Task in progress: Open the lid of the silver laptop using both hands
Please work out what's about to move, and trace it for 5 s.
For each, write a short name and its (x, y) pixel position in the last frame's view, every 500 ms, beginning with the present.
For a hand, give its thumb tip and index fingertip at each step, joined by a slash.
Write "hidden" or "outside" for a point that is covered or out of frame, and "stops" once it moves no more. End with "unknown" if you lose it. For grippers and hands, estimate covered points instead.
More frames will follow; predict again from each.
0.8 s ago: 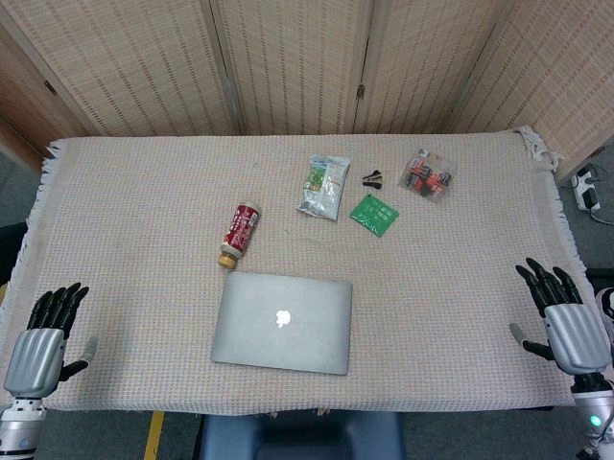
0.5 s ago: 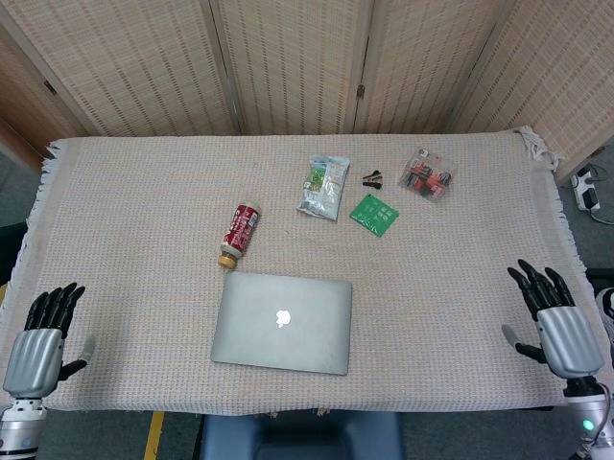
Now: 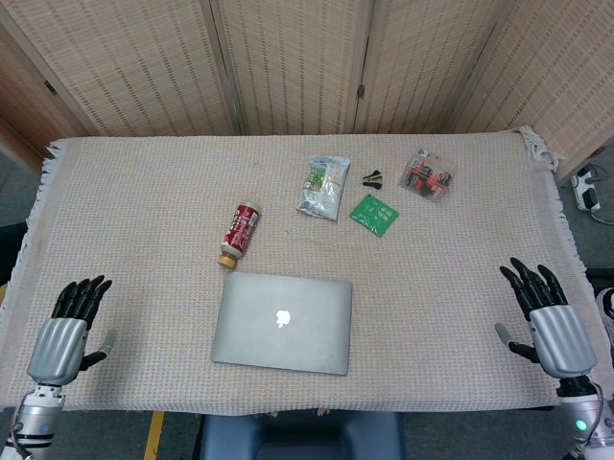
silver laptop: (283, 323) (283, 323) (283, 323) (283, 323) (283, 321) (283, 315) (283, 299) (285, 283) (293, 277) (294, 274) (292, 271)
red-labelled bottle with yellow cap: (239, 235) (239, 235) (239, 235) (239, 235) (238, 234) (237, 233) (231, 230) stops
left robot hand: (114, 332)/(111, 281) (200, 348)/(224, 302) (243, 359)/(273, 319) (276, 369)/(312, 334) (280, 368)/(313, 332) (279, 361)/(308, 321) (277, 337)/(300, 302) (281, 307)/(302, 277) (293, 290)/(316, 258) (295, 282)/(317, 249) (293, 273)/(315, 239)
right robot hand: (497, 324)/(500, 267) (493, 323)/(497, 266) (490, 324)/(494, 266) (490, 324)/(493, 267) (494, 324)/(498, 268) (494, 325)/(499, 268) (477, 336)/(476, 279) (446, 346)/(427, 303) (396, 350)/(363, 323) (346, 336)/(316, 316) (336, 332)/(307, 314)

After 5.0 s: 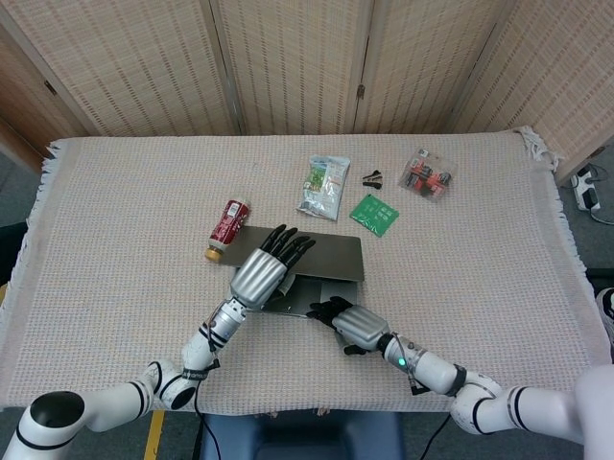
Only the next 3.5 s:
silver laptop: (292, 271) (293, 269) (291, 261) (292, 246) (292, 241) stops
left robot hand: (294, 274)/(316, 241) (290, 252)/(306, 210) (280, 218)/(284, 163) (268, 195)/(264, 140) (248, 185)/(240, 131) (233, 178)/(220, 125) (215, 200)/(206, 144) (136, 263)/(126, 206)
right robot hand: (336, 333)/(307, 314) (334, 330)/(305, 310) (331, 325)/(302, 307) (330, 320)/(302, 303) (329, 320)/(302, 302) (330, 320)/(302, 302) (357, 304)/(327, 280) (439, 301)/(417, 263)

